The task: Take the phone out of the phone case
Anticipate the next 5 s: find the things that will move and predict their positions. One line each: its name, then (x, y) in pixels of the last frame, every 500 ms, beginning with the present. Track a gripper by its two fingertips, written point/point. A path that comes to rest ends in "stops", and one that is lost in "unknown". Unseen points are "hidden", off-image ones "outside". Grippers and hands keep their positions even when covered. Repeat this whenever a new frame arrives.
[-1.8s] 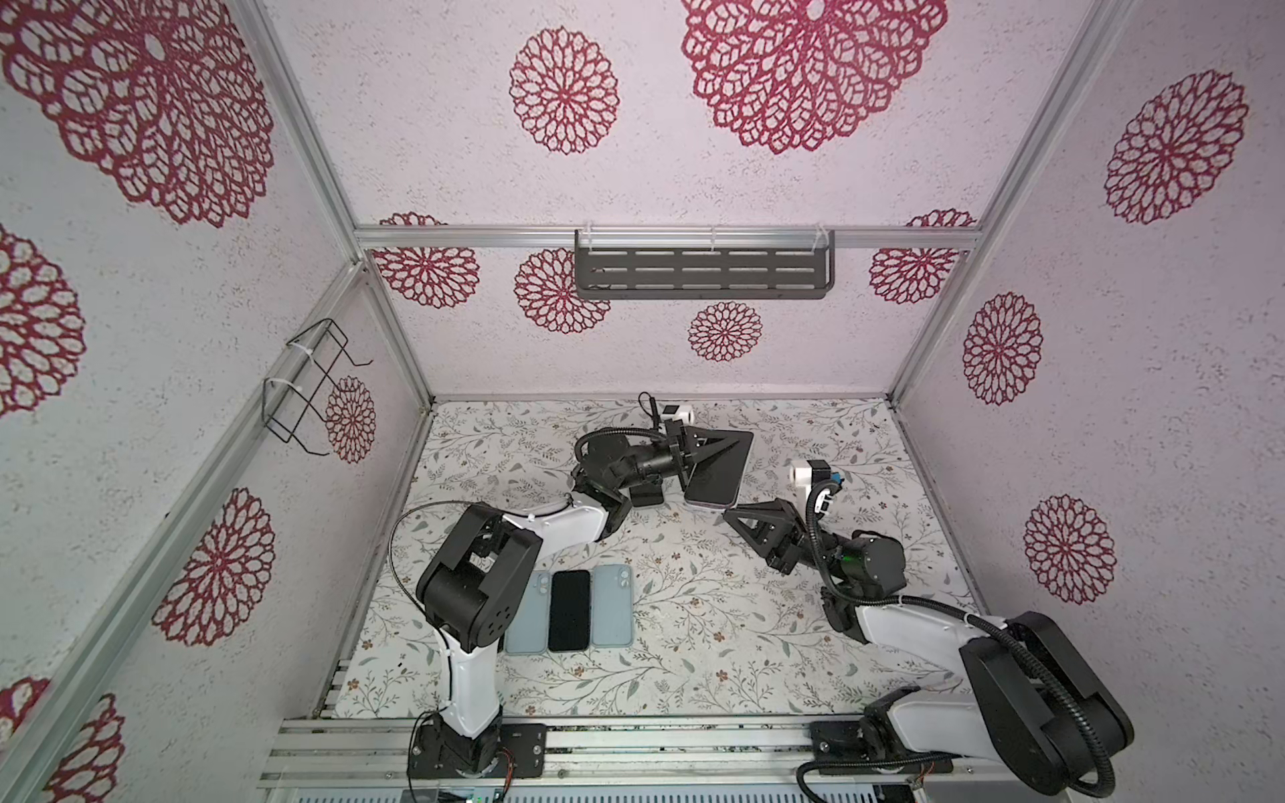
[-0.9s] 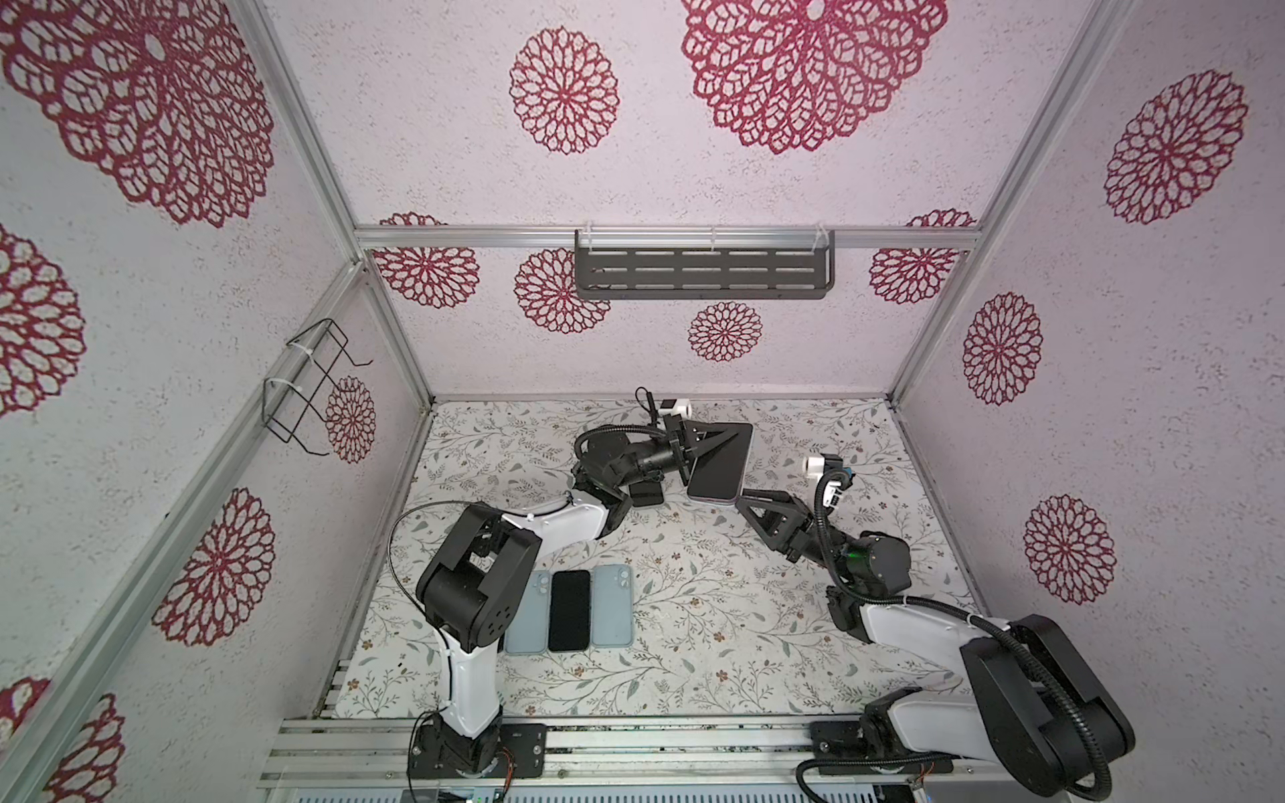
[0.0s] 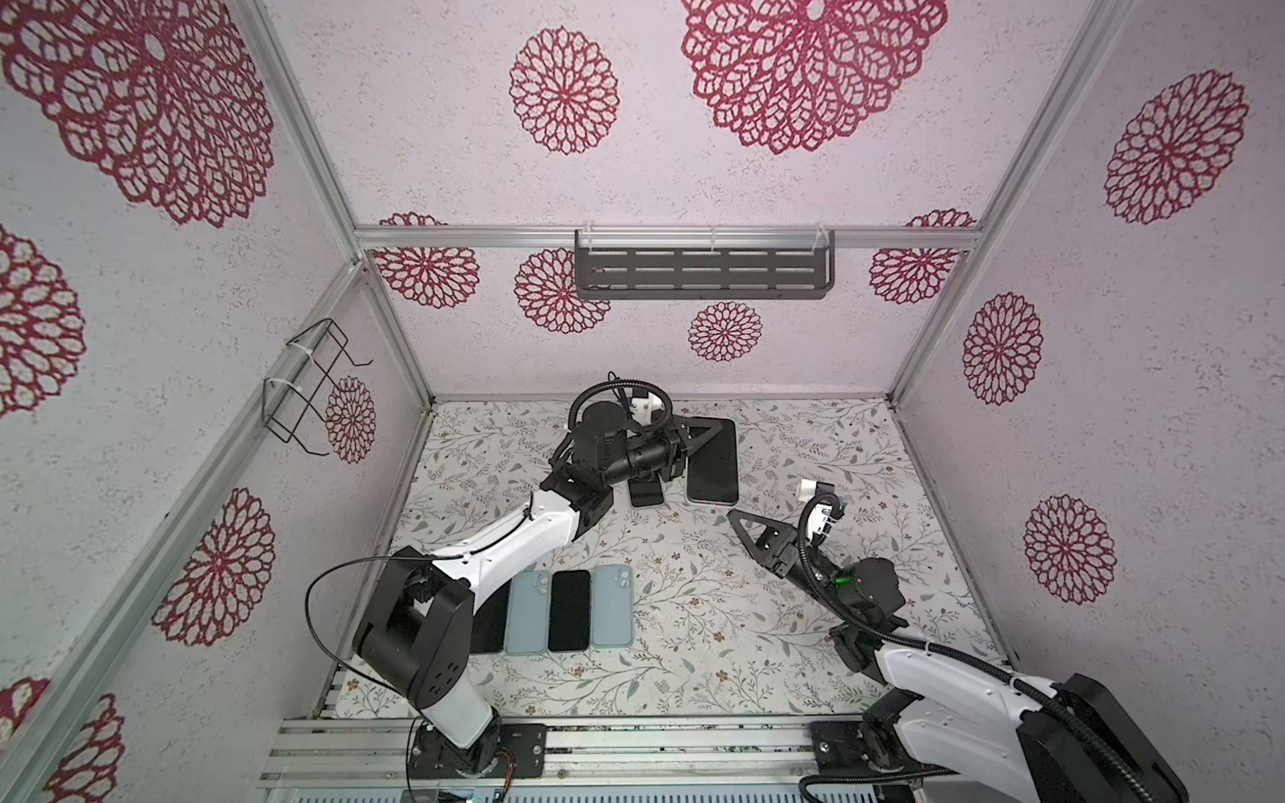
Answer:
black phone: (713, 460) (713, 460) (713, 460) (719, 479) (726, 498) (731, 519) (731, 552) hidden hidden hidden hidden
light blue phone case: (713, 462) (713, 462) (713, 462) (719, 481) (726, 500) (731, 521) (731, 554) hidden hidden hidden hidden
robot's left gripper: (718, 431)/(719, 426) (719, 431)/(720, 426) (718, 432)/(719, 428) (723, 440)/(724, 436) (719, 460)/(725, 443) (686, 483)/(712, 465) (701, 526)/(740, 543) (726, 572)/(754, 605) (725, 572)/(745, 597) (734, 578)/(739, 584) (734, 577)/(738, 581)
robot's right gripper: (731, 514)/(728, 513) (733, 512)/(727, 510) (727, 510)/(721, 510) (724, 500)/(718, 501) (724, 511)/(723, 512) (737, 544)/(738, 545) (739, 573)/(741, 575) stops

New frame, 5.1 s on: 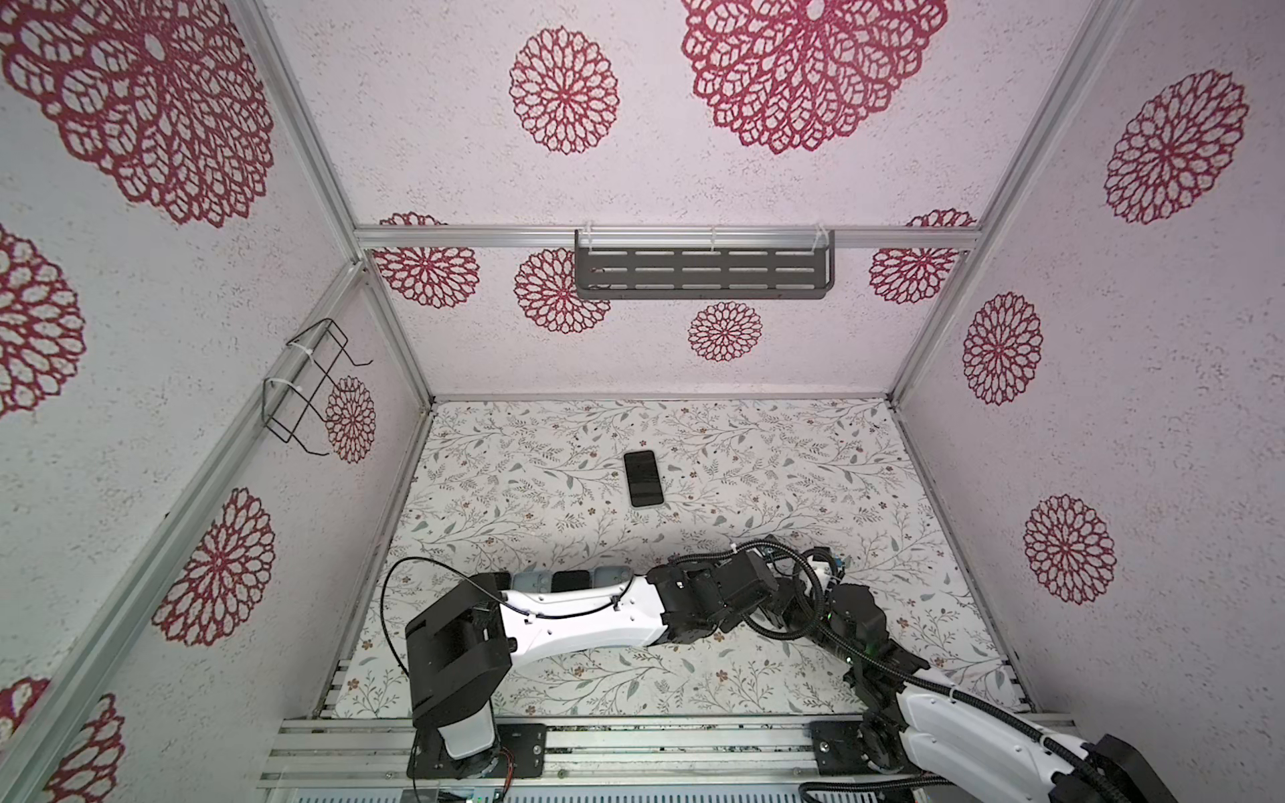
black phone: hidden (701, 568) (661, 591) (660, 600) (659, 607) (657, 609) (655, 610) (652, 610) (646, 609) stops
light blue phone case: hidden (737, 560) (733, 575) (728, 586) (725, 593) (714, 597) (700, 601) (691, 602) stops
robot's left gripper: (731, 575)/(735, 580) (685, 580)/(689, 584) (666, 600)/(669, 604) (671, 621)/(673, 625) (667, 638)/(673, 651) (639, 632)/(661, 662) (580, 581)/(636, 599) (560, 549)/(620, 552) (567, 533)/(622, 528) (586, 517)/(634, 505) (592, 489)/(635, 475)
robot's right gripper: (743, 580)/(745, 583) (745, 586)/(747, 589) (740, 596)/(742, 599) (736, 604)/(739, 607) (735, 608)/(737, 611) (728, 623)/(730, 626) (718, 624)/(721, 626) (693, 619)/(696, 622) (670, 606)/(698, 625) (705, 606)/(747, 613) (702, 592)/(749, 590)

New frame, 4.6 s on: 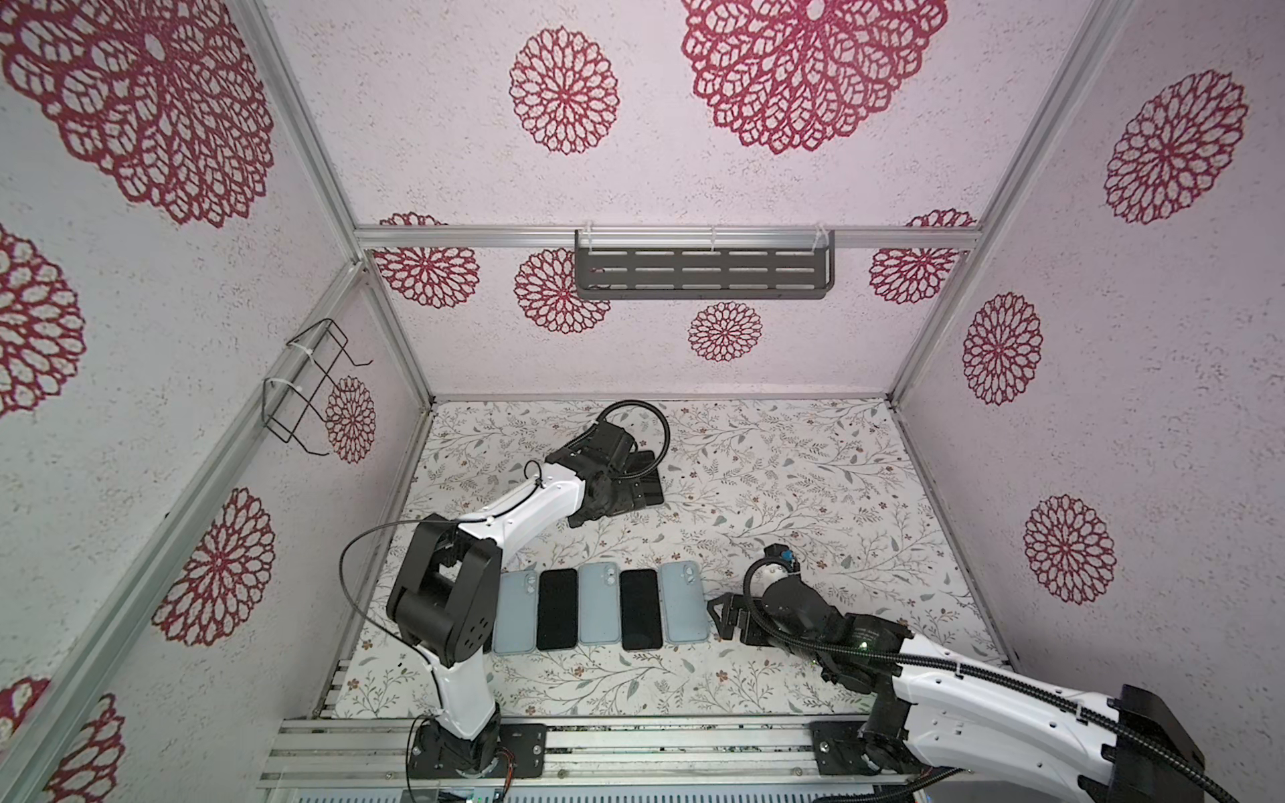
black phone: (642, 478) (642, 478) (642, 478) (642, 478) (643, 478) (649, 478) (649, 478) (649, 478) (649, 478) (652, 482) (665, 493)
light blue phone case: (642, 478) (642, 478) (642, 478) (642, 478) (643, 478) (649, 480) (649, 480) (649, 480) (649, 480) (652, 484) (665, 495)
robot's left gripper: (587, 514)/(633, 500) (596, 485)/(639, 471) (606, 472)/(648, 462) (618, 476)/(660, 471) (619, 476)/(661, 473) (631, 477)/(658, 475) (627, 482)/(671, 481) (625, 480)/(668, 481) (633, 475)/(662, 474) (635, 482)/(666, 478) (652, 494)/(682, 486)
robot's right gripper: (709, 606)/(754, 611) (699, 593)/(748, 590) (697, 585)/(745, 582) (695, 572)/(740, 571) (692, 562)/(737, 563) (683, 535)/(723, 537) (682, 528)/(718, 532) (689, 521)/(725, 527) (688, 522)/(723, 528) (680, 520)/(711, 530) (674, 509)/(691, 519)

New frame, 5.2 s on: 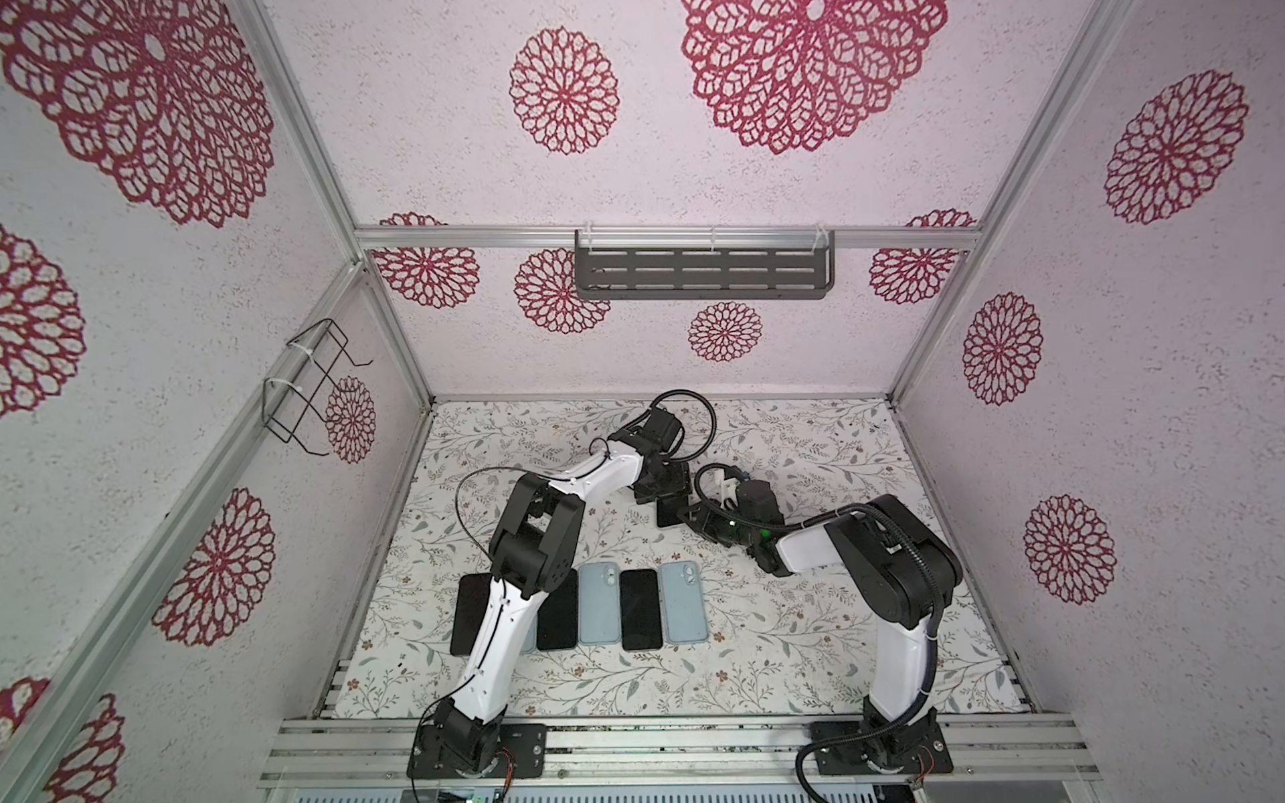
black phone: (673, 498) (709, 464) (724, 449) (721, 457) (717, 454) (696, 433) (708, 440) (713, 441) (717, 444) (717, 440) (726, 445)
light blue phone case: (673, 500) (709, 466) (724, 451) (721, 459) (717, 456) (696, 433) (708, 440) (713, 441) (717, 444) (717, 440) (726, 445)
robot's left gripper: (660, 498)/(690, 490) (652, 491)/(692, 478) (691, 464)/(712, 456) (707, 456)/(715, 453) (713, 454)/(715, 453) (683, 436)/(684, 432) (696, 442)/(696, 438) (702, 444)/(701, 440) (705, 448)/(705, 443) (707, 446)/(706, 441) (716, 451)/(715, 446)
robot's right gripper: (678, 510)/(685, 514) (712, 509)/(714, 511) (740, 470)/(740, 471) (740, 483)/(740, 485) (742, 488)/(741, 490) (745, 484)/(740, 488) (747, 476)/(743, 481) (744, 476)/(742, 480) (743, 472)/(741, 475) (741, 473)/(741, 474) (745, 483)/(746, 483)

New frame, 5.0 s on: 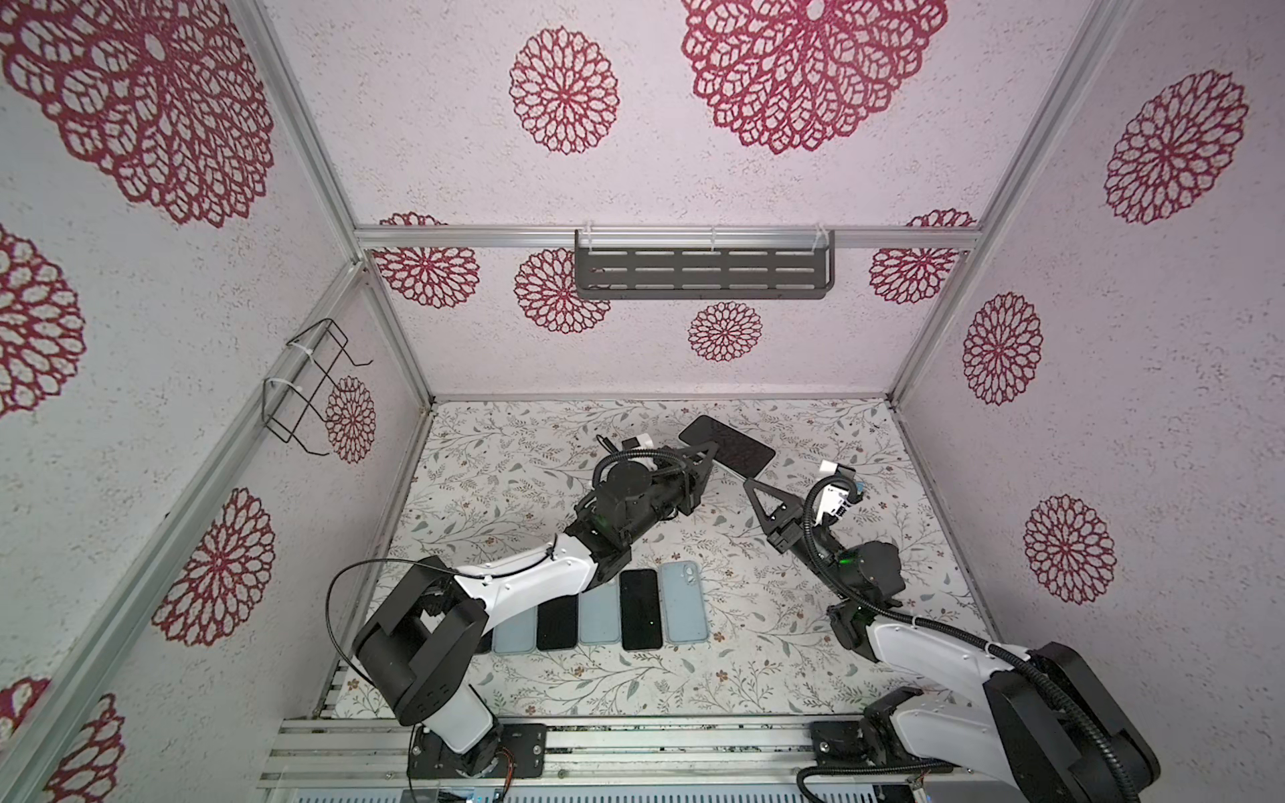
black phone: (727, 446) (739, 434) (699, 431) (709, 453) (713, 466) stops
light blue phone case: (727, 446) (739, 434) (699, 431) (709, 454) (713, 468) stops
robot's left gripper: (716, 451)/(716, 446) (726, 436)/(725, 432) (686, 438)/(685, 433) (687, 456)/(686, 451) (700, 465)/(698, 460) stops

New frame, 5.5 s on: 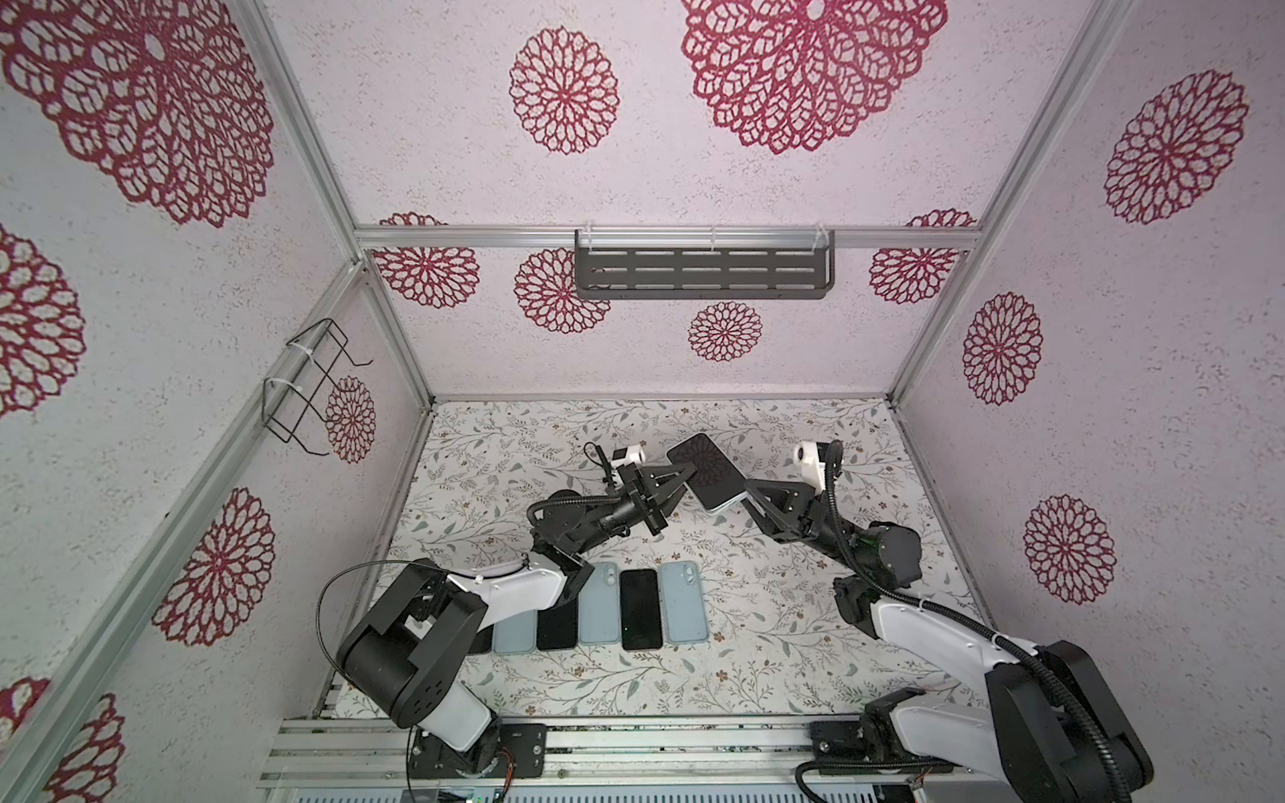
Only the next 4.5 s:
black phone: (707, 472) (703, 466) (701, 461) (711, 447) (715, 433) (720, 435) (719, 451) stops
light blue phone case: (709, 474) (703, 468) (701, 463) (711, 449) (716, 437) (720, 439) (721, 455) stops
robot's left gripper: (696, 472)/(694, 468) (692, 470)/(690, 466) (691, 463)/(689, 459) (701, 450)/(698, 446) (704, 438)/(701, 434) (704, 433)/(701, 429) (703, 450)/(702, 445) stops
robot's right gripper: (748, 483)/(737, 488) (742, 485)/(739, 487) (743, 477)/(740, 479) (759, 463)/(751, 464) (768, 450)/(760, 451) (776, 449)/(753, 455) (784, 479)/(763, 483) (761, 482)/(747, 487) stops

